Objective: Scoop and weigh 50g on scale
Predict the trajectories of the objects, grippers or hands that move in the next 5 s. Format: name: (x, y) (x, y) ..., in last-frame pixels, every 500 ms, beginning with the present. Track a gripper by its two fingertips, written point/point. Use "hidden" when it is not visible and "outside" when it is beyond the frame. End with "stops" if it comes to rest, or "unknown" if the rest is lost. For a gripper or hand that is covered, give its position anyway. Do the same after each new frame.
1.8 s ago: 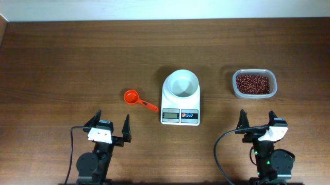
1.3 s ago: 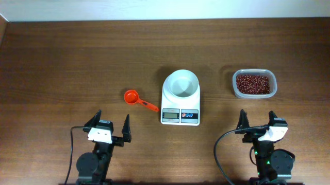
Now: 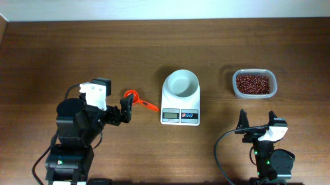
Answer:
orange measuring scoop: (139, 100) (139, 100) (139, 100) (139, 100) (139, 100) (137, 102) (135, 103) (128, 112) (125, 114) (132, 113) (143, 116)
robot's left gripper: (105, 89)/(132, 95) (109, 91)/(133, 89) (108, 96)/(132, 91) (113, 117)/(132, 103) (120, 112)/(132, 99) (125, 104)/(132, 97) (129, 103)/(129, 103) (107, 114)/(107, 114) (110, 116)/(111, 116) (117, 126)/(117, 126) (132, 125)/(132, 125)
robot's right gripper: (243, 110)/(269, 112) (243, 110)/(269, 112) (243, 110)/(269, 112) (243, 110)/(269, 112) (243, 110)/(269, 112) (243, 110)/(269, 112) (243, 110)/(269, 112) (243, 110)/(269, 112) (243, 110)/(269, 112) (243, 110)/(269, 112) (215, 128)/(219, 126)

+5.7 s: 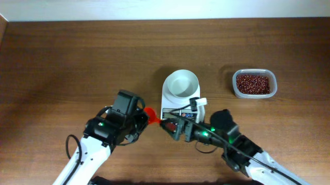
orange measuring scoop: (158, 119) (162, 121) (162, 121) (164, 128) (204, 121) (225, 113) stops
robot's left gripper: (145, 121)/(145, 121) (149, 125)/(149, 125) (148, 125)/(148, 125) (144, 130)/(151, 121) (156, 117)/(156, 117) (185, 117)/(185, 116) (184, 114)/(184, 114) (184, 114)/(185, 114) (183, 115)/(183, 115) (132, 106)/(138, 103) (111, 93)/(142, 99)
robot's right gripper: (162, 123)/(174, 122) (161, 122)/(166, 122) (163, 122)/(164, 122) (164, 126)/(164, 126) (217, 120)/(217, 120) (231, 114)/(231, 114) stops

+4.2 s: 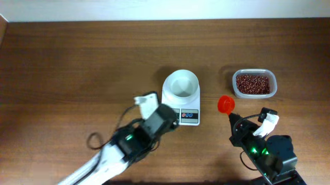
orange measuring scoop: (228, 111) (227, 112) (227, 112) (227, 112) (227, 113) (227, 114) (233, 111) (239, 108) hidden hidden (265, 86)
robot's left gripper: (168, 113)/(168, 113) (122, 97)/(152, 98) (130, 95)/(154, 115) (137, 102)/(153, 124) (139, 104)/(153, 128) (137, 105)/(150, 130) stops
robot's right gripper: (232, 115)/(232, 115) (232, 115)/(232, 115) (229, 116)/(229, 116) (231, 115)/(231, 115) (230, 117)/(231, 117) (230, 117)/(231, 117) (231, 117)/(231, 117) (240, 111)/(240, 111) (272, 89)/(272, 89) (262, 86)/(262, 86) (265, 85)/(265, 85)

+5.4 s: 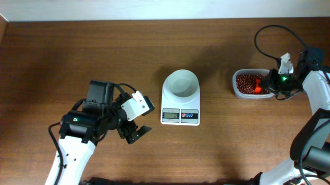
orange measuring scoop: (261, 86) (262, 88) (267, 84) (268, 83) (260, 80) (241, 76) (208, 77) (196, 74) (196, 76) stops
robot's right gripper: (259, 85)/(259, 85) (266, 87)/(266, 87) (273, 85)/(273, 85) (277, 84)/(277, 84) (276, 82)/(276, 82) (247, 76)/(247, 76) (213, 76)/(213, 76) (202, 73)/(202, 73) (203, 74)/(203, 74) (198, 76)/(198, 76) (196, 78)/(196, 78)

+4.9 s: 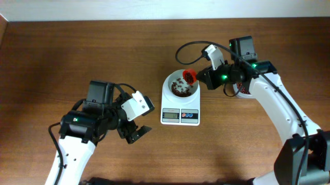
orange measuring scoop: (194, 77) (194, 79) (193, 81) (191, 81) (188, 80) (254, 64) (262, 87) (261, 85) (260, 83) (265, 82) (254, 73)
robot's right gripper: (197, 77)/(197, 77) (197, 78)/(197, 78) (195, 80)/(195, 80) (194, 82)/(194, 82) (189, 81)/(189, 81) (251, 67)/(251, 67) (256, 84)/(257, 84) (248, 88)/(248, 88) (261, 85)/(261, 85) (271, 83)/(271, 83) (269, 74)/(269, 74)

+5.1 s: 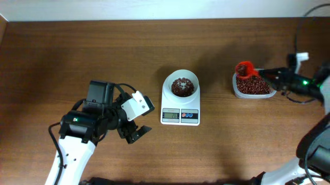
orange measuring scoop: (251, 71) (204, 75) (199, 76) (195, 76) (191, 75) (254, 66) (267, 82) (265, 87) (259, 88) (259, 87) (263, 87)
robot's right gripper: (260, 73)/(260, 73) (213, 74)/(213, 74) (204, 75)/(204, 75) (197, 78)/(197, 78) (193, 77)/(193, 77) (251, 68)/(251, 68) (267, 84)/(267, 84) (260, 86)/(260, 86) (257, 87)/(257, 87) (261, 87)/(261, 87) (272, 87)/(272, 87)

